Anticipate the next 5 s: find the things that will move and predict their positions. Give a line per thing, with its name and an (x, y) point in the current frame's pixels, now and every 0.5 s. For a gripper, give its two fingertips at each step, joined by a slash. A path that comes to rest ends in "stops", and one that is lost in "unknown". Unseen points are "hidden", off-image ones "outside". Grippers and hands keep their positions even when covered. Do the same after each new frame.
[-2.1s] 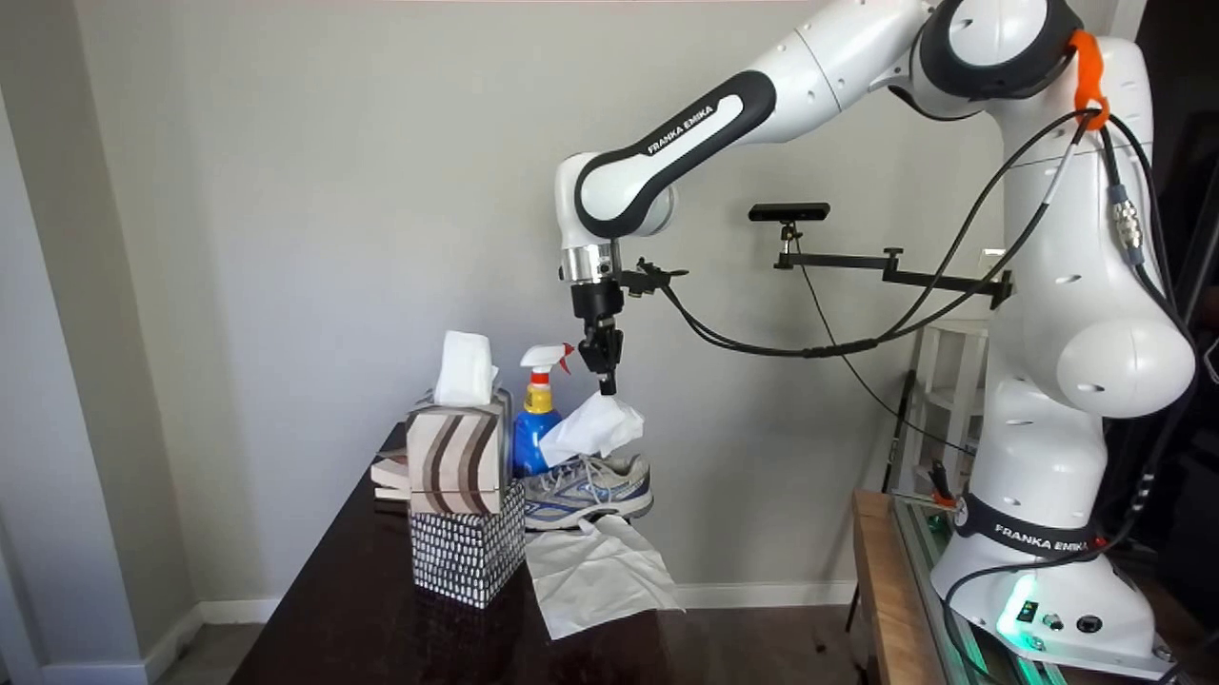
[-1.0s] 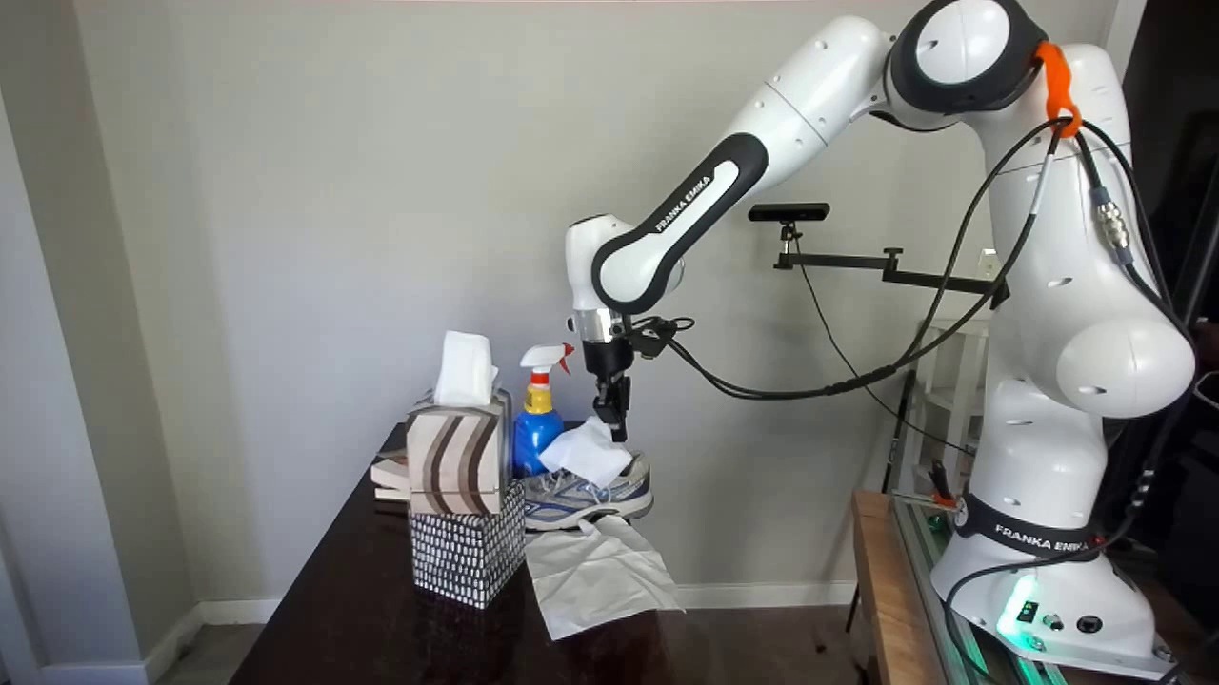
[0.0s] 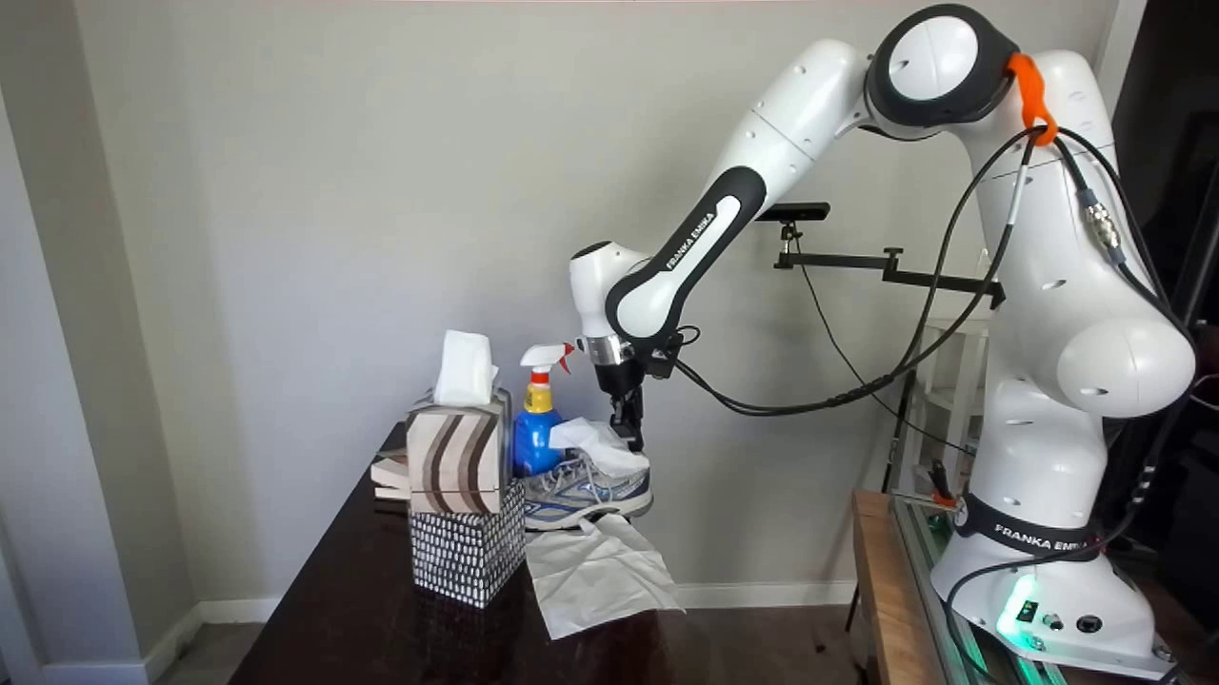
crumpled white tissue: (600, 447) (596, 445) (597, 445) (602, 445) (603, 445) (606, 447) (614, 450) (611, 448) (615, 457) stops
gripper: (637, 446)/(636, 448) (634, 434)/(626, 452) (629, 416)/(616, 442) (615, 414)/(605, 432) (609, 409)/(591, 432) (607, 421)/(595, 436) (612, 437)/(610, 439) (609, 434)/(609, 434) (609, 443)/(609, 443) (608, 454)/(608, 455) (603, 462)/(603, 463)

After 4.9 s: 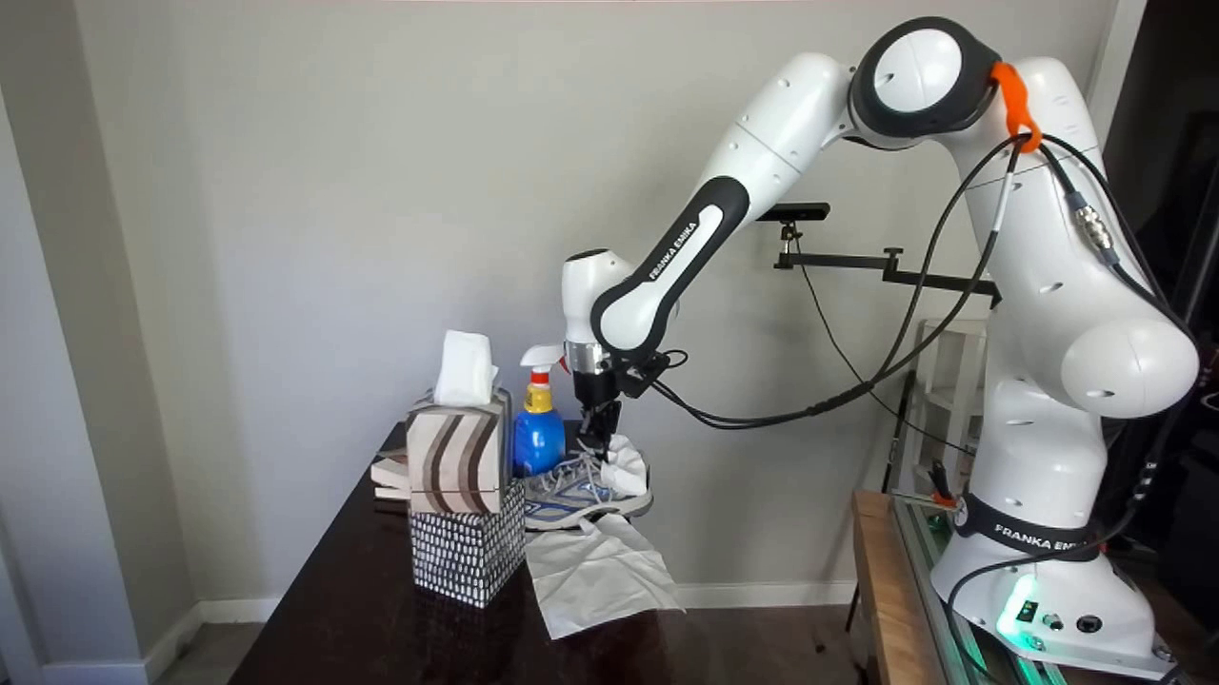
gripper: (603, 461)/(603, 461) (602, 467)/(602, 468) (601, 460)/(595, 466) (606, 445)/(586, 463) (608, 437)/(581, 461) (605, 433)/(580, 456) (597, 437)/(583, 449) (594, 444)/(593, 444) (595, 443)/(595, 443) (599, 441)/(592, 447) (600, 426)/(577, 444)

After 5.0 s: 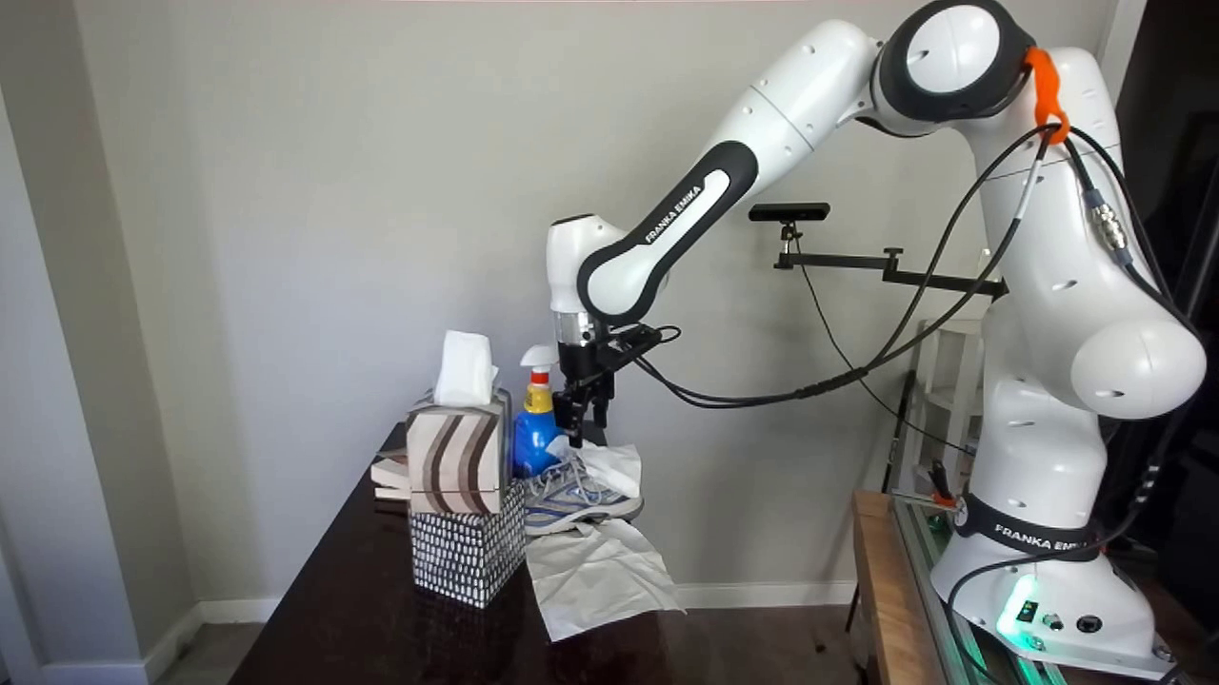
gripper: (600, 426)/(577, 444) (590, 414)/(561, 436) (590, 414)/(561, 436) (581, 432)/(554, 458) (569, 470)/(551, 505) (565, 505)/(556, 544) (554, 507)/(546, 545) (548, 509)/(540, 546) (553, 508)/(543, 545) (551, 528)/(545, 549) (539, 538)/(538, 539)

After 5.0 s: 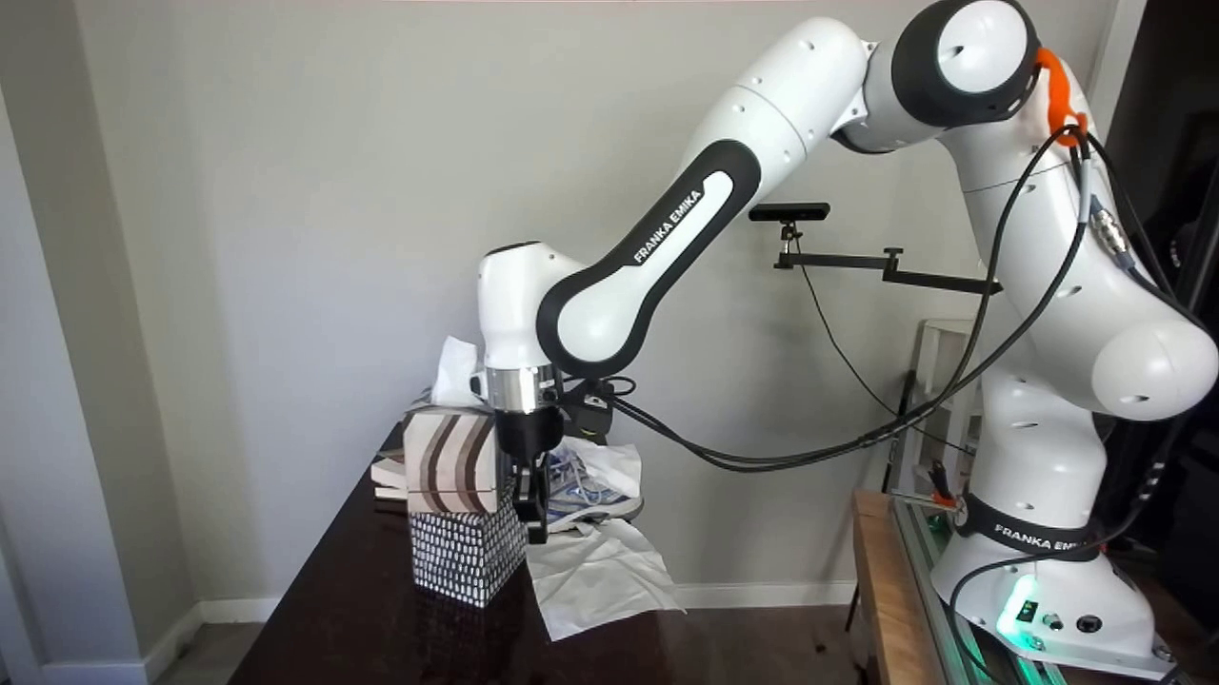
gripper: (539, 538)/(538, 539) (556, 543)/(556, 544) (589, 552)/(589, 552) (589, 547)/(589, 547) (584, 549)/(584, 549) (603, 547)/(603, 547) (599, 546)/(599, 546) (620, 545)/(621, 545) (640, 544)/(640, 544) (636, 559)/(636, 559) (627, 570)/(627, 570)

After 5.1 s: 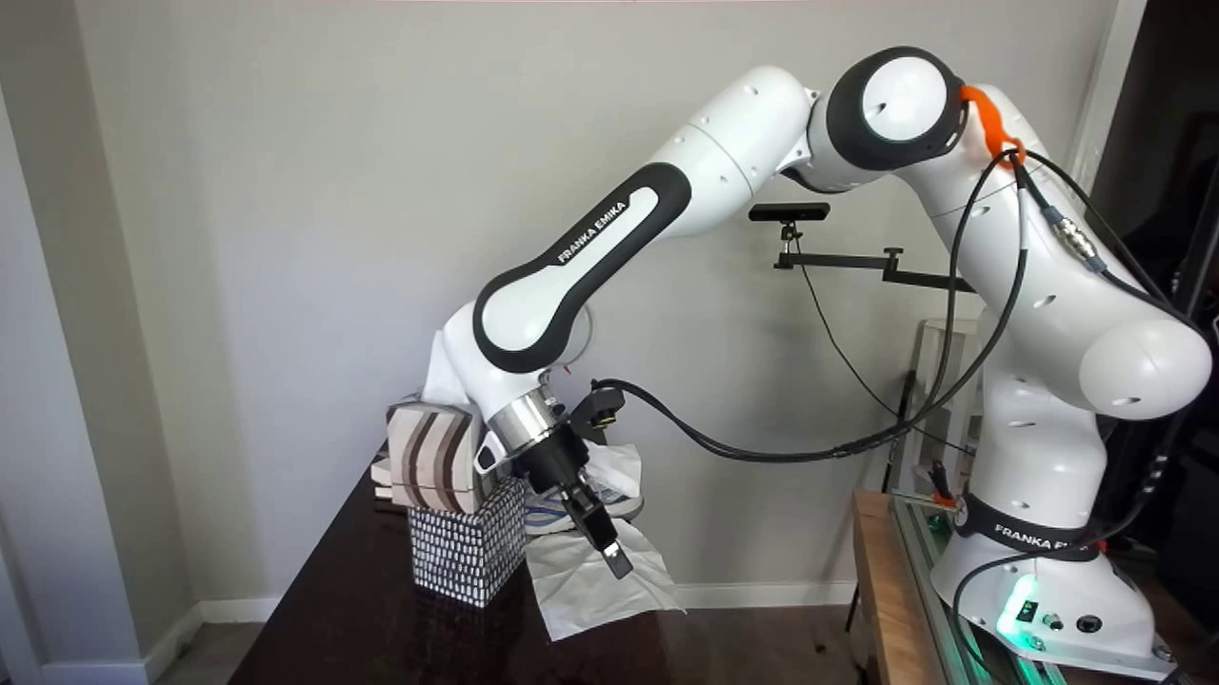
gripper: (625, 570)/(625, 571) (621, 572)/(622, 572) (618, 577)/(619, 577) (580, 595)/(581, 596) (561, 610)/(561, 610) (541, 614)/(541, 615) (515, 621)/(515, 621) (516, 614)/(516, 615) (512, 607)/(513, 607) (514, 595)/(514, 595) (515, 589)/(515, 589)

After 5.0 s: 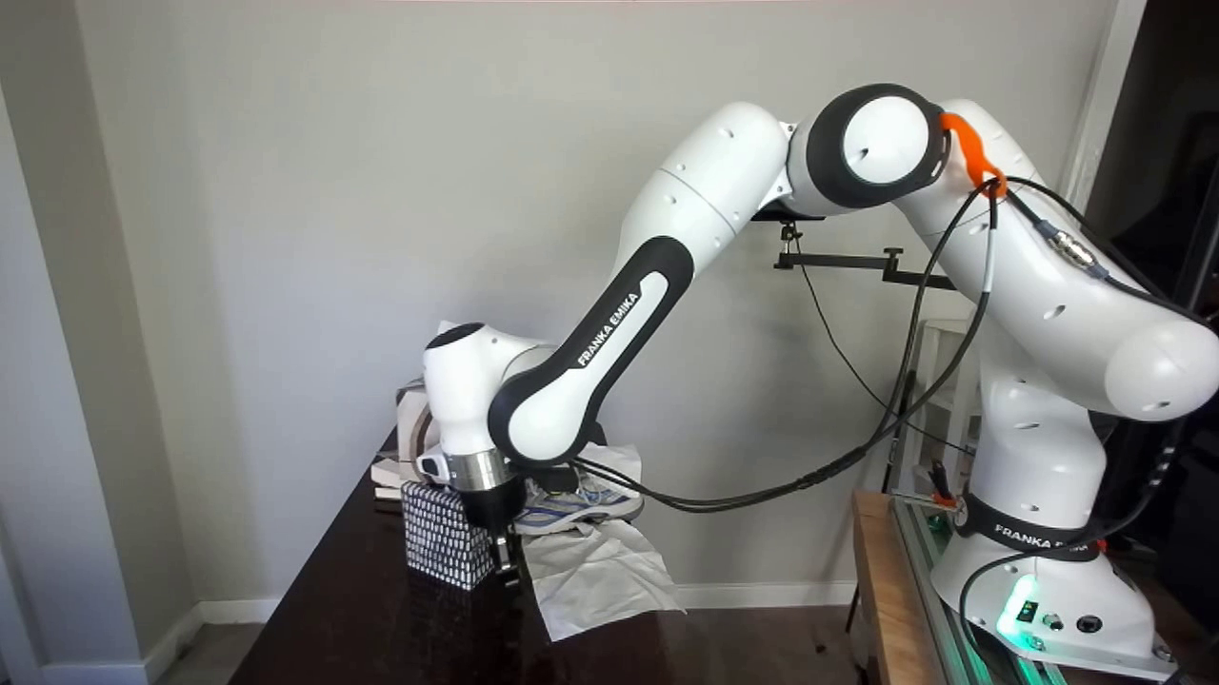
gripper: (515, 589)/(515, 589) (509, 597)/(509, 598) (523, 591)/(523, 592) (545, 577)/(546, 586) (546, 573)/(550, 586) (549, 573)/(558, 609) (584, 596)/(596, 654) (601, 571)/(608, 629) (601, 545)/(607, 599) (589, 554)/(594, 596) (576, 579)/(578, 593)

